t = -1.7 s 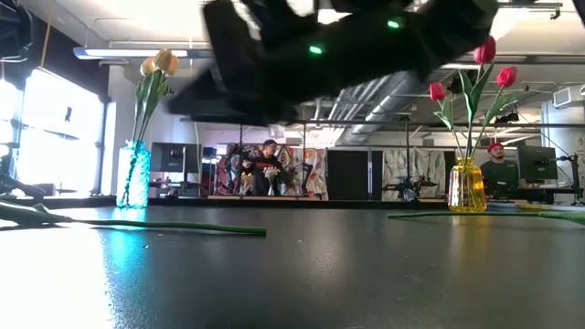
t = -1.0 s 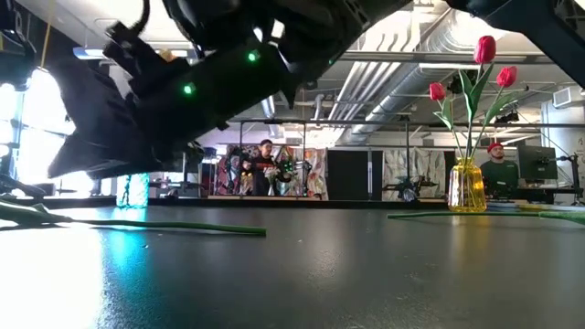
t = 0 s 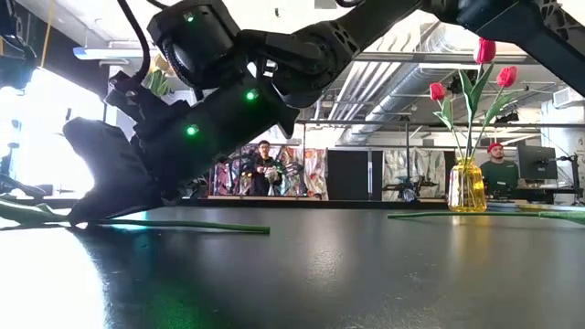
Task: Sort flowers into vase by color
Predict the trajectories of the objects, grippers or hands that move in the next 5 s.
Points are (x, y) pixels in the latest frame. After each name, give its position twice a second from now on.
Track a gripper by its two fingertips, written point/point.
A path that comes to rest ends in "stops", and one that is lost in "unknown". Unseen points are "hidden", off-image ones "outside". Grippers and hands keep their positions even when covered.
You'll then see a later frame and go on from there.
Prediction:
dark purple tulip: (84, 221) (119, 186) (153, 152) (200, 106) (306, 46) (332, 32) (303, 29) (257, 35) (233, 50) (259, 71) (282, 85)
right gripper: (69, 222)/(78, 220) (112, 189)/(120, 188) (154, 157)/(161, 156) (208, 110)/(214, 109) (305, 48)/(311, 47) (322, 30)/(328, 30) (297, 28)/(302, 27) (259, 35)/(264, 34) (254, 42)/(260, 41) (290, 55)/(295, 56) (310, 75)/(314, 78)

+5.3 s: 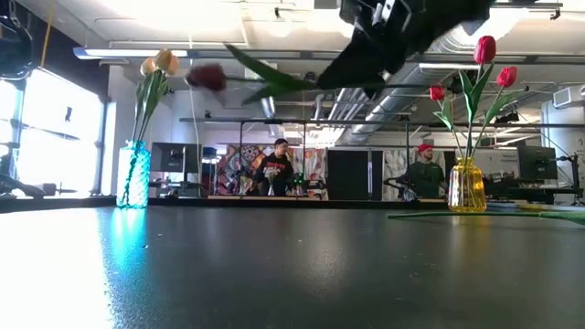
dark purple tulip: (292, 84) (315, 43) (310, 25) (287, 26) (265, 32) (257, 35) hidden hidden hidden hidden hidden
right gripper: (316, 83)/(320, 87) (285, 16)/(290, 21) outside outside outside outside (203, 53)/(218, 75) (211, 76)/(229, 93) (215, 83)/(233, 99) (217, 86)/(235, 102) (216, 89)/(235, 105)

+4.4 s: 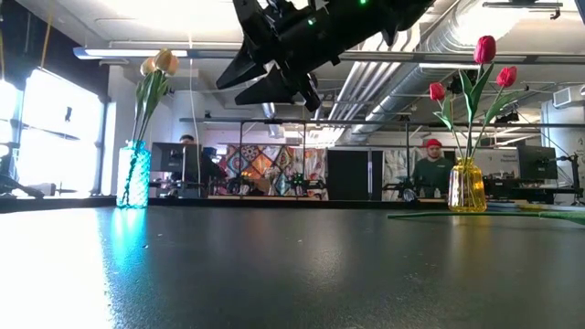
right gripper: (217, 86)/(235, 101) (216, 88)/(235, 104) (216, 91)/(234, 107) (216, 93)/(234, 110) (336, 203)/(356, 198) (437, 200)/(442, 194) (512, 203)/(514, 196) (569, 219)/(569, 211) (552, 204)/(557, 198) (518, 182)/(525, 178) (536, 207)/(540, 201)

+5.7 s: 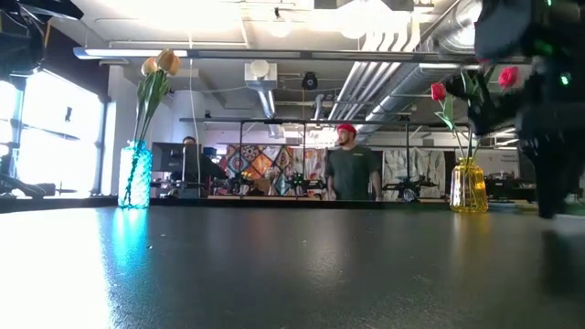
dark purple tulip: (525, 207) (448, 107) (297, 66) (186, 53) (172, 37) (158, 20) (161, 17) (177, 12) (154, 15) (124, 30) hidden
right gripper: (546, 218)/(551, 215) (384, 75)/(391, 80) (271, 32)/(275, 41) (184, 16)/(188, 30) (176, 9)/(180, 22) (168, 2)/(171, 15) (167, 1)/(170, 11) (171, 0)/(174, 10) outside outside outside

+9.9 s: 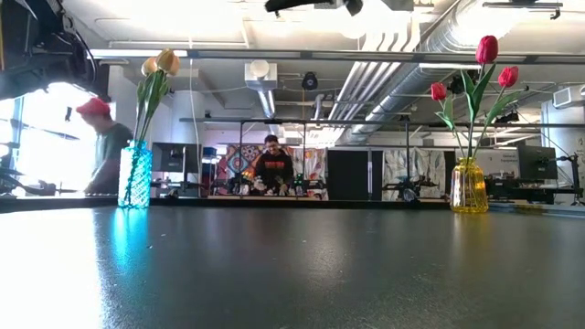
left gripper: outside outside outside outside outside outside outside outside (148, 16)/(144, 5) (144, 40)/(142, 31) (147, 64)/(146, 59)
right gripper: (268, 1)/(266, 8) (281, 2)/(296, 16) (278, 2)/(288, 14) (276, 8)/(278, 14) outside outside (383, 9)/(385, 17) (387, 36)/(393, 47) (406, 33)/(406, 45) (414, 37)/(413, 45) (418, 61)/(418, 66)

